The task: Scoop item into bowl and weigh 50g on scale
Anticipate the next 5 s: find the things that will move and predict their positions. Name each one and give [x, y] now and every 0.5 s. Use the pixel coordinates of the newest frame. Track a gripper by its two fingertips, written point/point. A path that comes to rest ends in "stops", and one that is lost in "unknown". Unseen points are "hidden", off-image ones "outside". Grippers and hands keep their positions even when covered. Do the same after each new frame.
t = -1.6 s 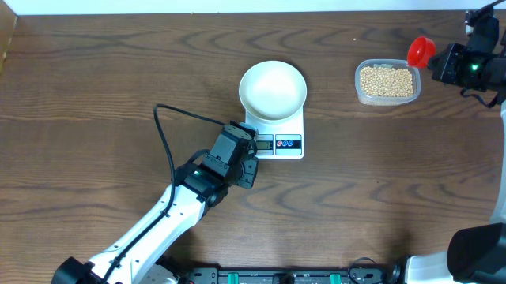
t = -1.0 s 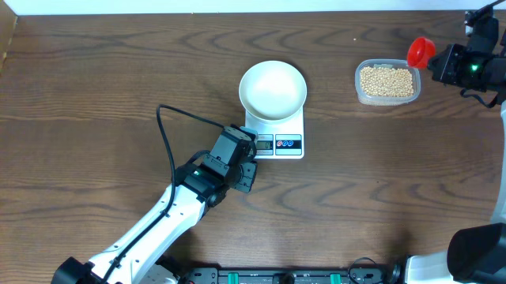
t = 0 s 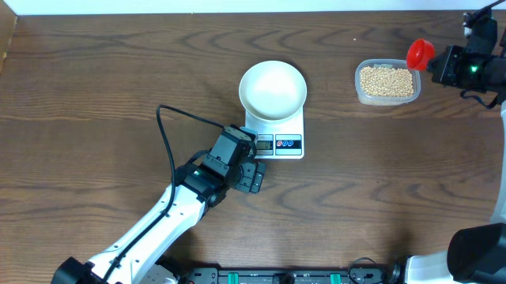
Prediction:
red measuring scoop: [423, 55] [424, 56] [425, 57] [425, 59] [423, 61] [418, 67] [416, 67] [415, 66] [412, 62] [409, 70] [406, 76]
robot's right gripper: [430, 64]/[430, 64] [430, 64]/[430, 64] [432, 65]/[432, 65] [430, 67]/[430, 67] [430, 63]/[430, 63] [423, 71]/[423, 71] [423, 67]/[423, 67] [422, 68]/[422, 68] [421, 61]/[421, 61] [416, 69]/[416, 69] [410, 80]/[410, 80]

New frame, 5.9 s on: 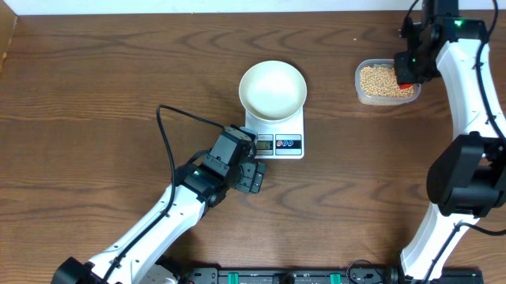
red measuring scoop: [405, 78] [399, 82] [388, 81] [384, 82] [385, 84] [381, 84] [382, 84] [393, 78] [398, 74] stops
robot's right gripper: [407, 77]/[407, 77] [401, 83]/[401, 83] [390, 82]/[390, 82] [388, 87]/[388, 87] [397, 89]/[397, 89] [390, 91]/[390, 91] [394, 92]/[394, 92] [408, 88]/[408, 88] [416, 85]/[416, 85] stops

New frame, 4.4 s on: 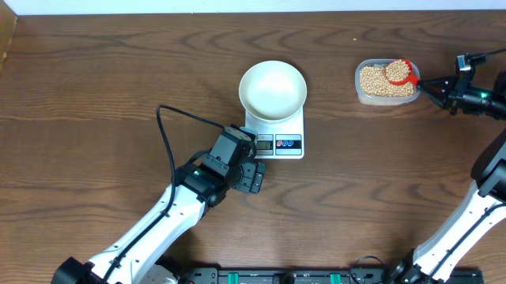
red measuring scoop: [402, 73] [401, 74] [401, 75] [399, 78] [395, 77] [373, 70] [346, 65] [319, 73] [291, 81] [280, 85] [279, 86]
robot's right gripper: [418, 85]/[418, 85] [417, 86]/[417, 86] [417, 86]/[417, 86] [416, 90]/[416, 90] [411, 89]/[411, 89] [390, 81]/[390, 81] [360, 73]/[360, 73] [324, 81]/[324, 81] [305, 84]/[305, 84] [298, 86]/[298, 86] [298, 87]/[298, 87]

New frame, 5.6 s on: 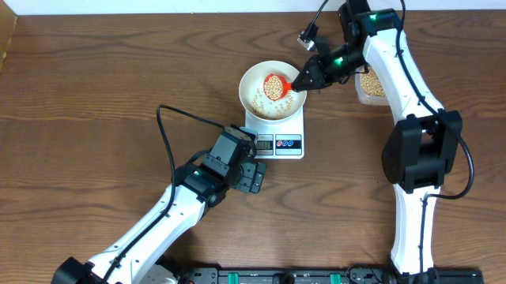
red measuring scoop: [278, 87] [275, 90] [277, 84] [282, 75] [286, 70] [281, 77] [279, 69] [274, 73] [278, 71] stops
robot's right gripper: [294, 88]/[294, 88] [290, 90]/[290, 90] [291, 85]/[291, 85] [296, 77]/[296, 77] [300, 73]/[300, 73] [292, 80]/[292, 80] [291, 74]/[291, 74] [288, 76]/[288, 76] [294, 72]/[294, 72] stops

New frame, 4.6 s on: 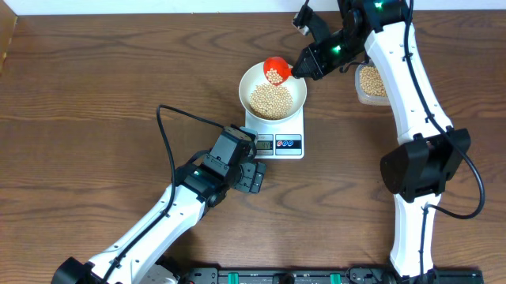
robot's right gripper: [294, 73]/[294, 73] [294, 73]/[294, 73] [295, 73]/[295, 73] [293, 76]/[293, 76] [293, 78]/[293, 78] [294, 78]/[294, 78] [293, 77]/[293, 77] [291, 78]/[291, 78] [292, 79]/[292, 79] [286, 79]/[286, 79] [292, 75]/[292, 75]

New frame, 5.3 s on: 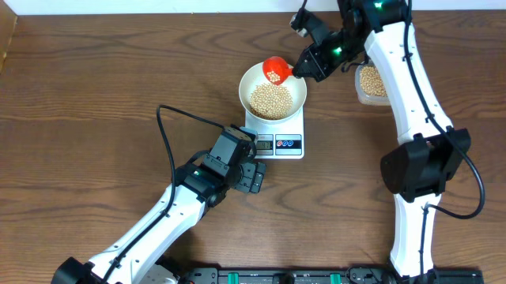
red measuring scoop: [278, 71] [281, 70] [279, 77] [279, 81] [282, 76] [282, 70] [280, 72] [277, 80] [278, 78] stops
robot's right gripper: [295, 73]/[295, 73] [298, 71]/[298, 71] [291, 82]/[291, 82] [293, 83]/[293, 83] [290, 82]/[290, 82] [300, 71]/[300, 71] [298, 72]/[298, 72] [291, 82]/[291, 82] [288, 85]/[288, 85] [286, 83]/[286, 83] [295, 75]/[295, 75]

